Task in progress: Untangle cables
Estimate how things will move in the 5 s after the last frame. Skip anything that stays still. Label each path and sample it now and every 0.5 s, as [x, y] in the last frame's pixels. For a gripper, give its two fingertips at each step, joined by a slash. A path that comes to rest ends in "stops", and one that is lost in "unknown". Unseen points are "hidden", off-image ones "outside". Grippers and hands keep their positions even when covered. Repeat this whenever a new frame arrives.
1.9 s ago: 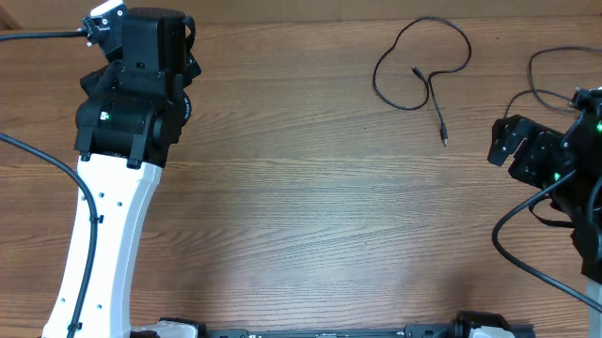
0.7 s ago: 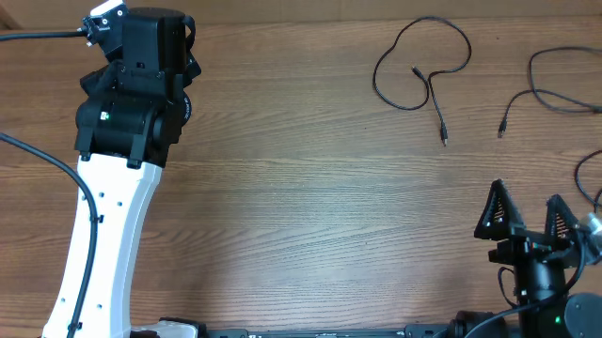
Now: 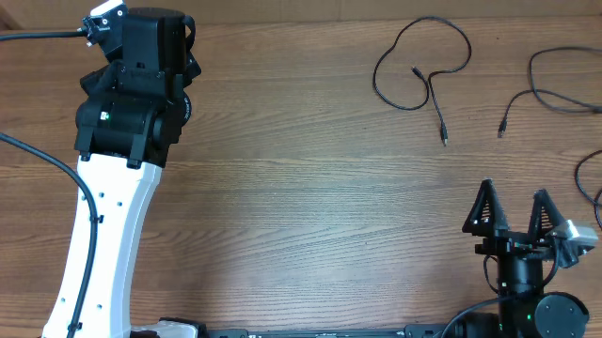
robot's left gripper: [108, 80]/[163, 49] [108, 80]/[163, 49] [108, 80]/[163, 49] [108, 80]/[163, 49] [108, 80]/[163, 49] [108, 80]/[163, 49] [108, 80]/[163, 49] [108, 80]/[163, 49] [108, 80]/[163, 49] [108, 81]/[163, 50] [124, 167]/[183, 152]
robot's right gripper: [488, 182]/[538, 191] [472, 178]/[518, 185] [465, 178]/[511, 184] [462, 179]/[508, 184] [454, 184]/[498, 191] stops

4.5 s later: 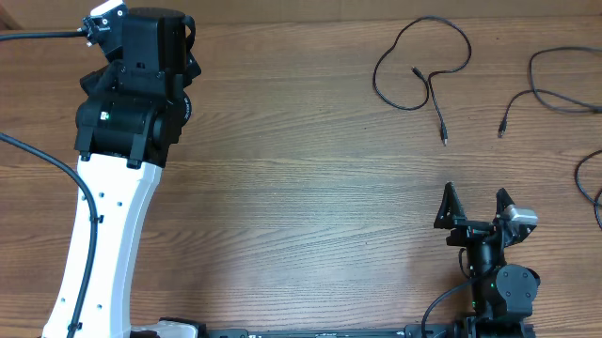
robot's left gripper: [108, 81]/[163, 50] [124, 167]/[183, 152] [101, 236]/[168, 217] [84, 302]/[152, 281] outside outside [101, 267]/[160, 249] [132, 217]/[183, 202] [146, 207]/[193, 194] [159, 197]/[209, 194] [163, 199]/[213, 198]

